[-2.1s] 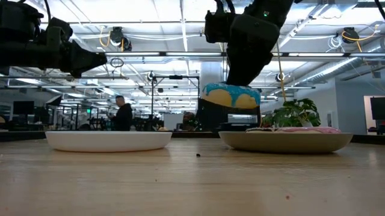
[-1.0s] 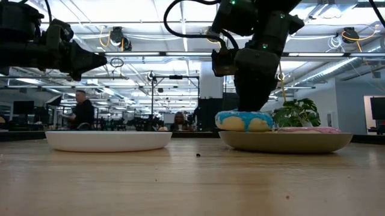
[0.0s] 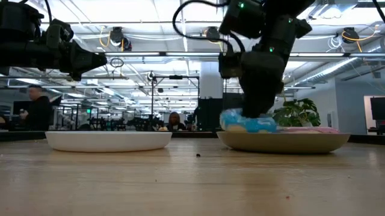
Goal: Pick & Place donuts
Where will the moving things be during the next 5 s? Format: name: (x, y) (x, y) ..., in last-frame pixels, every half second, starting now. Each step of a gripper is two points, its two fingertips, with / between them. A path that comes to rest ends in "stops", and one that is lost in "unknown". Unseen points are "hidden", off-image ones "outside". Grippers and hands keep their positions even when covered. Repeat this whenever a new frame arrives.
large blue-frosted donut: (248, 123) (238, 124) (238, 125) (238, 125) (238, 125) (238, 125) (239, 125) (240, 125) (244, 116) (251, 111) (254, 122)
robot's right gripper: (235, 132)/(238, 135) (237, 113)/(240, 117) (217, 101)/(220, 105) (223, 88)/(223, 90) (228, 88)/(227, 89) (236, 117)/(230, 114) (244, 143)/(236, 137) (240, 145)/(237, 142) (241, 125)/(241, 125) (251, 116)/(250, 115) (253, 133)/(252, 133)

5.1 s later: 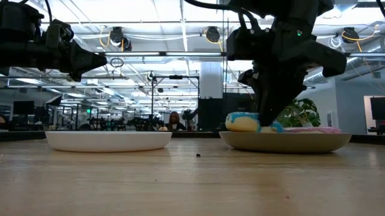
robot's left gripper: (108, 61)/(108, 60) (108, 61)/(108, 60) (108, 62)/(108, 60) (108, 62)/(108, 61) (108, 61)/(108, 60) (108, 56)/(108, 55) (104, 56)/(103, 55) (111, 58)/(111, 57) (58, 82)/(54, 78) outside outside
robot's right gripper: (252, 133)/(251, 133) (256, 134)/(249, 133) (243, 74)/(238, 80) outside (294, 26)/(294, 26) (303, 41)/(303, 41) (301, 48)/(301, 48) (301, 53)/(300, 53) (300, 58)/(300, 58) stops

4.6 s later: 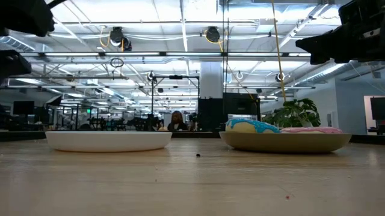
small blue-frosted donut: hidden hidden hidden hidden hidden (105, 98) (121, 118) (123, 136) (122, 138) hidden hidden
robot's left gripper: outside outside outside outside outside (74, 102)/(65, 103) (129, 125)/(125, 127) (134, 140)/(127, 143) (133, 135)/(121, 140) (147, 92)/(137, 88) (38, 98)/outside

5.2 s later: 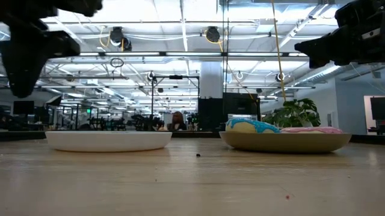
small red-frosted donut: hidden hidden hidden hidden hidden hidden hidden hidden hidden (25, 117) (72, 129)
robot's left gripper: (22, 97)/outside (2, 105)/outside outside outside outside outside outside outside outside (68, 96)/(67, 96) (96, 128)/(95, 128)
robot's right gripper: (299, 62)/(299, 62) (299, 60)/(299, 60) (299, 54)/(299, 54) stops

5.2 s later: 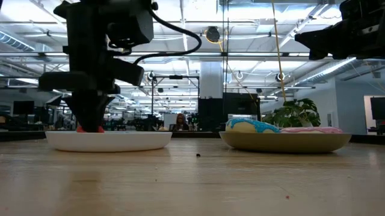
robot's left gripper: (95, 138)/(93, 139) (95, 137)/(91, 138) (96, 129)/(87, 133) (103, 74)/(91, 63) (42, 35)/(23, 18) outside outside outside outside outside (78, 93)/(77, 93)

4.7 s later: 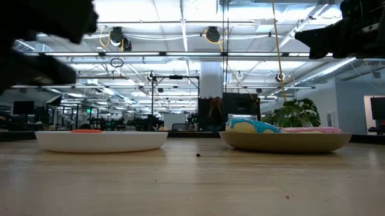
white plate: (102, 142) (102, 142) (101, 142) (97, 142) (93, 142) stops
small red-frosted donut: (86, 137) (86, 137) (85, 137) (82, 137) (76, 137) stops
small chocolate-frosted donut: hidden (142, 95) (144, 115) (136, 136) hidden hidden hidden hidden hidden hidden hidden
robot's left gripper: outside (132, 82)/(130, 82) (150, 116)/(149, 116) (139, 140)/(137, 141) (141, 138)/(136, 141) (144, 111)/(139, 112) (128, 78)/(119, 74) (50, 60)/(18, 45) (15, 36)/outside outside outside

